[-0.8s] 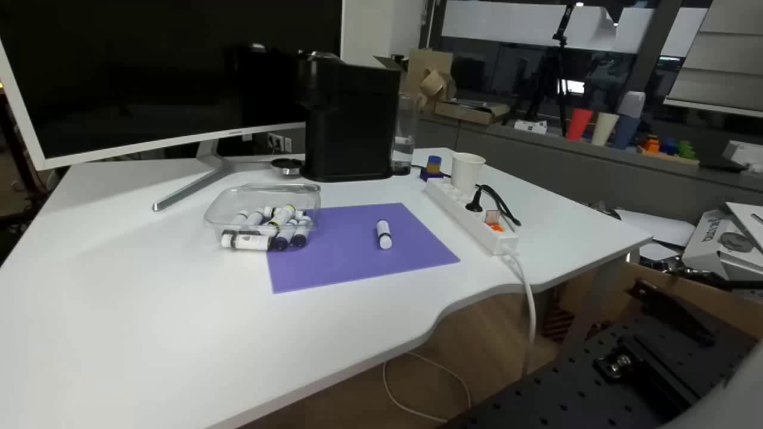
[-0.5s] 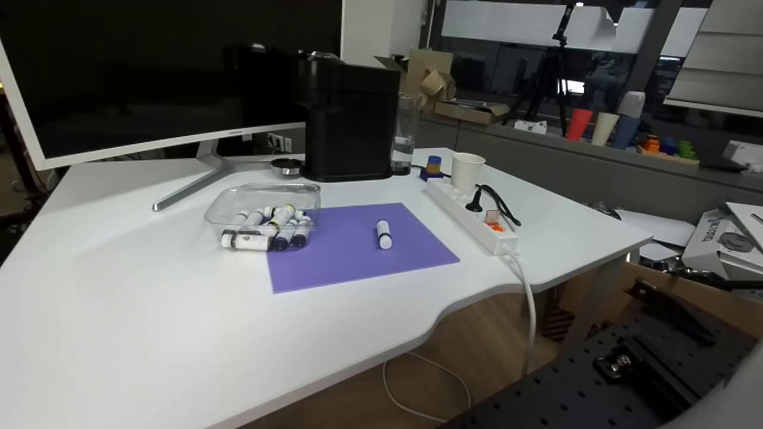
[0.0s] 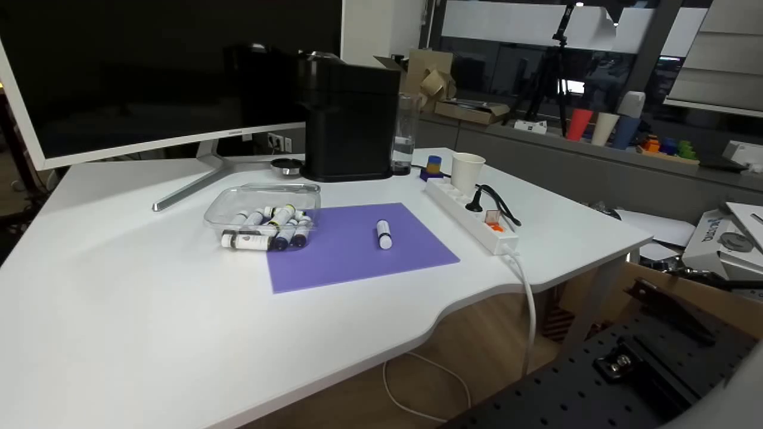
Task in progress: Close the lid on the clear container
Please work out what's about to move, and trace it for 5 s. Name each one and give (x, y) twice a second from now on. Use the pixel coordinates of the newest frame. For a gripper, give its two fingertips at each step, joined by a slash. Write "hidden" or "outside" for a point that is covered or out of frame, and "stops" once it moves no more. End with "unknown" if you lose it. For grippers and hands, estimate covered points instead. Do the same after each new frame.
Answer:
black robot gripper: outside outside outside outside (369, 82)/(404, 129) (361, 103)/(393, 146) (341, 135)/(372, 174) (323, 154)/(355, 191) (309, 169)/(342, 201) (294, 177)/(329, 206) (280, 168)/(315, 196)

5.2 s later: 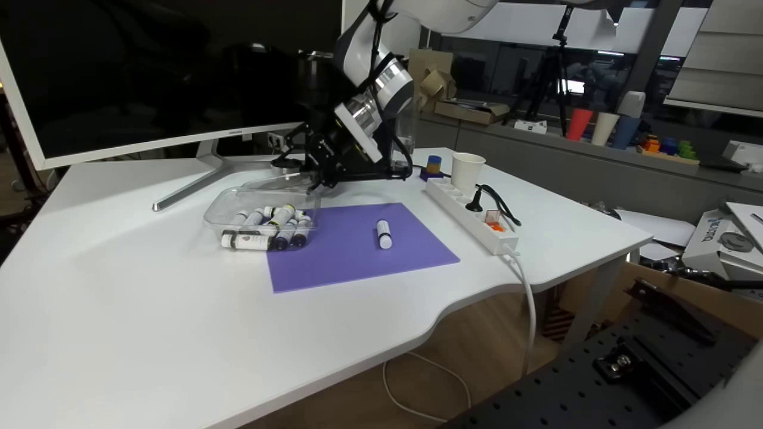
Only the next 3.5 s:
clear plastic lid: (274, 186) (274, 164) (269, 146) (267, 147) (267, 155) (268, 155) (273, 159) (266, 205)
clear container of small bottles: (262, 219) (262, 219) (262, 219) (261, 227) (259, 238) stops
black robot gripper: (274, 162)/(309, 191) (275, 134)/(303, 170) (280, 111)/(305, 145) (282, 108)/(309, 140) (282, 111)/(313, 143) (292, 121)/(320, 144) (302, 126)/(325, 145) (312, 118)/(331, 149)

